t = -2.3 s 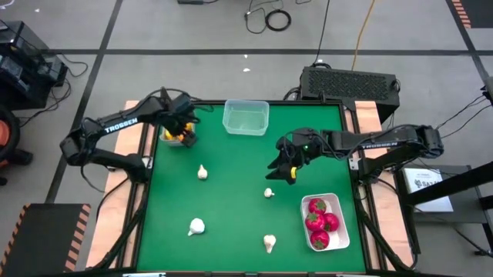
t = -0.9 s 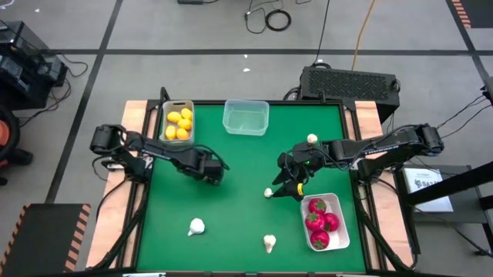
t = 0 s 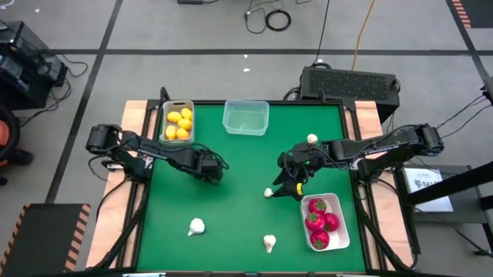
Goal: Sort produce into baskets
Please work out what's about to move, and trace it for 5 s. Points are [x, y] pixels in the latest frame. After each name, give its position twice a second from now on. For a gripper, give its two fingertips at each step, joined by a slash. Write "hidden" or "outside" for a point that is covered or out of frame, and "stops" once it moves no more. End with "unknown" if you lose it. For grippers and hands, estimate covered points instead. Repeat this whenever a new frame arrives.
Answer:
robot's left gripper: [202, 173]/[210, 176] [231, 160]/[236, 163] [238, 124]/[244, 126] [244, 112]/[249, 116] [246, 104]/[254, 111] [238, 118]/[243, 128] [219, 171]/[222, 183] [204, 211]/[204, 226] [198, 221]/[196, 236] [198, 218]/[196, 232] [200, 218]/[199, 231]
robot's right gripper: [273, 196]/[273, 185] [273, 195]/[273, 185] [271, 194]/[273, 185] [272, 199]/[275, 191] [271, 199]/[275, 191] [271, 200]/[275, 191] [274, 205]/[275, 193] [278, 209]/[277, 197] [275, 210]/[278, 199] [275, 213]/[278, 201] [276, 214]/[278, 203]

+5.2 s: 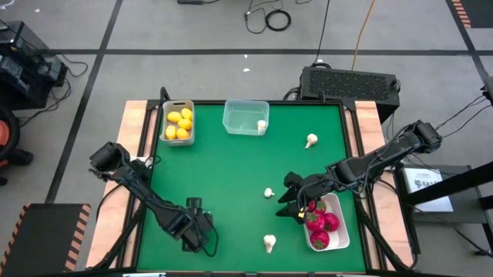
large white garlic bulb: hidden hidden hidden [249, 132] [245, 121] [242, 115] stops
robot's left gripper: [201, 218]/[201, 230] [217, 212]/[217, 223] [243, 167]/[246, 178] [242, 119]/[248, 126] [239, 113]/[246, 118] [239, 112]/[246, 120] [245, 114]/[252, 123] [266, 166]/[268, 180] [275, 185]/[275, 199] [271, 185]/[271, 199] [271, 185]/[271, 199]
robot's right gripper: [276, 214]/[278, 203] [276, 214]/[278, 203] [275, 213]/[278, 202] [270, 200]/[274, 187] [269, 184]/[272, 172] [267, 173]/[274, 164] [270, 185]/[275, 173] [289, 185]/[291, 171] [305, 191]/[306, 177] [306, 193]/[308, 179] [303, 189]/[306, 175]

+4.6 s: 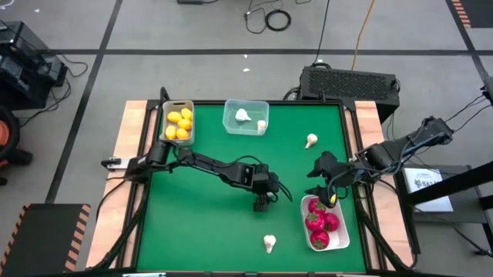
small white garlic bulb: [268, 193] [268, 193] [269, 189] [265, 157] hidden hidden [255, 129] stops
robot's left gripper: [271, 185]/[271, 198] [270, 185]/[270, 198] [270, 188]/[270, 197] [271, 160]/[271, 167] [245, 106]/[250, 111] [243, 106]/[249, 112] [253, 122]/[257, 130] [265, 167]/[264, 178] [274, 200]/[272, 213] [272, 235]/[268, 250] [278, 236]/[275, 251]
robot's right gripper: [305, 192]/[307, 177] [303, 189]/[306, 175] [302, 187]/[305, 174] [301, 186]/[305, 173] [295, 183]/[301, 171] [290, 183]/[297, 173] [288, 176]/[295, 165] [289, 181]/[294, 168] [293, 191]/[294, 177] [297, 215]/[298, 202] [301, 238]/[302, 225]

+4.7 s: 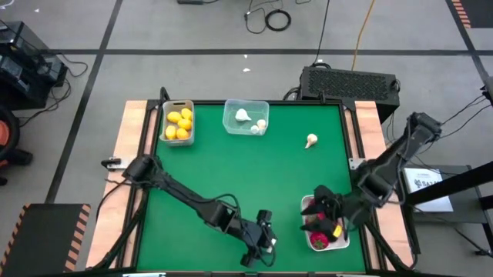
cream garlic bulb: [270, 242] [270, 242] [270, 242] [270, 242] [269, 241] hidden hidden hidden [246, 117] hidden hidden
robot's left gripper: [277, 240]/[273, 254] [277, 235]/[272, 253] [276, 231]/[270, 250] [275, 233]/[270, 249] [275, 230]/[273, 241] [269, 159]/[272, 169] [252, 112]/[259, 118] [247, 103]/[253, 108] [249, 103]/[257, 111] [265, 106]/[273, 115] [287, 138]/[293, 149]
robot's right gripper: [301, 228]/[301, 214] [301, 240]/[302, 226] [301, 240]/[302, 225] [301, 239]/[302, 225] [301, 239]/[302, 224] [304, 213]/[306, 198] [311, 169]/[319, 157] [310, 150]/[321, 142] [310, 144]/[322, 137] [310, 148]/[322, 141] [312, 144]/[324, 140]

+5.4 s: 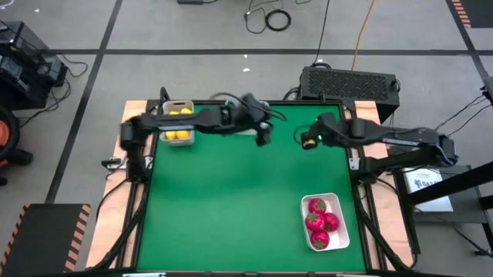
long-stemmed garlic bulb: hidden hidden [311, 140] [312, 142] [311, 142] [305, 138] hidden hidden [248, 119] stops
robot's left gripper: [268, 111]/[273, 124] [212, 96]/[220, 108] [200, 108]/[210, 117] [202, 107]/[212, 116] [203, 105]/[212, 114] [203, 105]/[212, 114] [203, 105]/[212, 115] [204, 107]/[213, 117] [205, 108]/[213, 118] [206, 108]/[214, 118] [216, 106]/[224, 114]
robot's right gripper: [309, 136]/[322, 133] [306, 132]/[321, 128] [303, 138]/[317, 134] [303, 145]/[317, 141] [303, 144]/[313, 141] [296, 133]/[302, 132] [262, 112]/[268, 110] [240, 118]/[245, 115] [239, 118]/[247, 113] [241, 120]/[249, 113] [255, 127]/[262, 116]

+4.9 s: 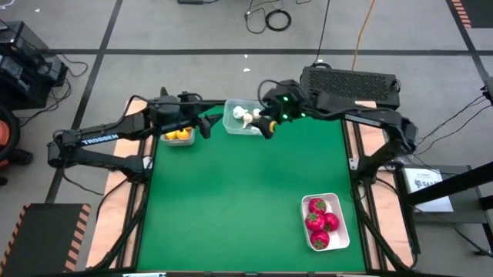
robot's left gripper: [215, 105]/[223, 114] [221, 116]/[227, 124] [225, 127]/[229, 138] [225, 144]/[229, 156] [202, 133]/[203, 141] [191, 131]/[192, 138] [191, 136]/[192, 142] [193, 141]/[195, 146] [194, 141]/[195, 146] [197, 149]/[197, 155] [197, 151]/[197, 158]
robot's right gripper: [250, 124]/[257, 115] [275, 148]/[279, 134] [286, 162]/[286, 148] [277, 172]/[278, 160] [288, 164]/[288, 163] [300, 164]/[300, 164] [305, 166]/[305, 166] [311, 167]/[311, 166] [311, 166]/[311, 166] [311, 163]/[311, 163] [307, 166]/[307, 166]

